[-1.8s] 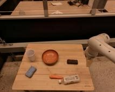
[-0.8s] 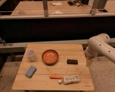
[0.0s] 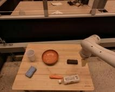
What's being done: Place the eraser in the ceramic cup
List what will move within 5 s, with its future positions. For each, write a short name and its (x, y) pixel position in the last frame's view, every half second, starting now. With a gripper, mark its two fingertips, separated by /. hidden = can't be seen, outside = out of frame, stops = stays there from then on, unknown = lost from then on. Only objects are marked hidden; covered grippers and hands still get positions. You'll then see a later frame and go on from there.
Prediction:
robot's right gripper: (84, 67)/(80, 55) (81, 66)/(77, 55) (78, 65)/(75, 54) (77, 65)/(73, 54) (76, 65)/(72, 55) (75, 66)/(71, 55) (76, 66)/(71, 57) (76, 67)/(71, 57) (76, 66)/(72, 58) (76, 66)/(72, 59) (76, 65)/(73, 60)

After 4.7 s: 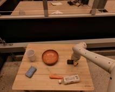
black eraser: (73, 62) (73, 62) (72, 63) (71, 63) (70, 63) (69, 63) (69, 62) (68, 61) (67, 61) (66, 60) (65, 59)
robot's right gripper: (76, 66)/(73, 60) (75, 64)/(73, 61) (73, 63)/(72, 61) (72, 64)/(70, 60) (71, 63)/(70, 60) (71, 64)/(69, 59) (71, 63)/(69, 60) (70, 63)/(69, 60) (69, 61)/(68, 60) (68, 61)/(67, 59) (66, 60)/(65, 58)

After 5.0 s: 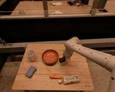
black eraser: (65, 59) (63, 58) (61, 58) (59, 57) (56, 56) (53, 55) (51, 53) (49, 52) (46, 51) (44, 50) (41, 49)
robot's right gripper: (66, 60)/(65, 58) (65, 60)/(64, 57) (64, 59)/(62, 57) (61, 58)/(60, 56) (59, 57)/(57, 55) (55, 55)/(54, 54) (52, 54)/(51, 53) (51, 53)/(50, 51) (48, 52)/(47, 50) (45, 50)/(44, 49) (43, 50)/(42, 49)

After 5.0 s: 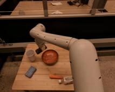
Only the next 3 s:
black eraser: (41, 49) (39, 49) (37, 49) (35, 49) (34, 49) stops
robot's right gripper: (43, 50)/(42, 49) (40, 49)/(40, 49) (38, 49)/(38, 49) (37, 49)/(37, 49) (36, 50)/(36, 49) (36, 50)/(35, 49) (36, 50)/(35, 49)

